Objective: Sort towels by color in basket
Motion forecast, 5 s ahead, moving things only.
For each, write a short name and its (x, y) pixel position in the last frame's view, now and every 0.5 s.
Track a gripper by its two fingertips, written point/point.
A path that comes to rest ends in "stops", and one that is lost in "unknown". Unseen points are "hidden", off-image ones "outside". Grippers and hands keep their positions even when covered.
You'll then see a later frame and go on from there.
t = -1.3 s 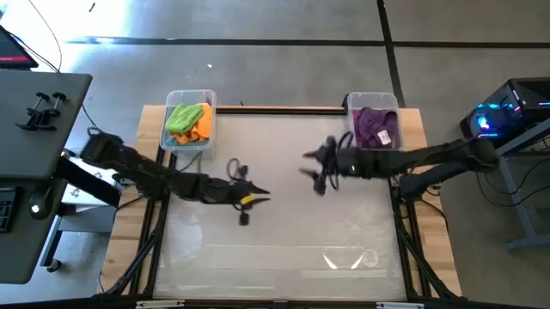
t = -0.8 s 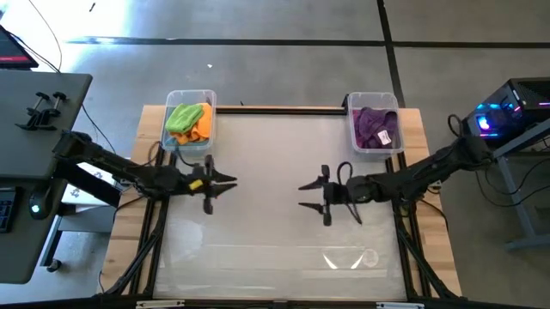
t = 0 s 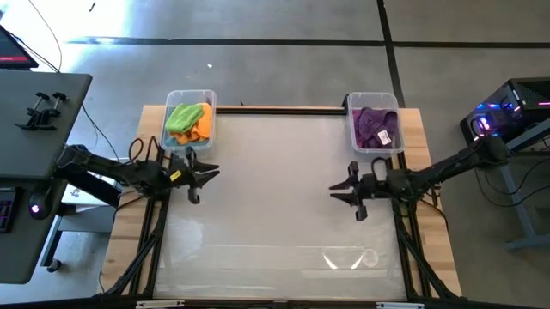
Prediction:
robot's right gripper: (329, 194)/(328, 189) (332, 196)/(331, 191) (347, 188)/(346, 183) (355, 184)/(354, 179) (348, 184)/(347, 180) (346, 183)/(346, 180) (346, 183)/(346, 183) stops

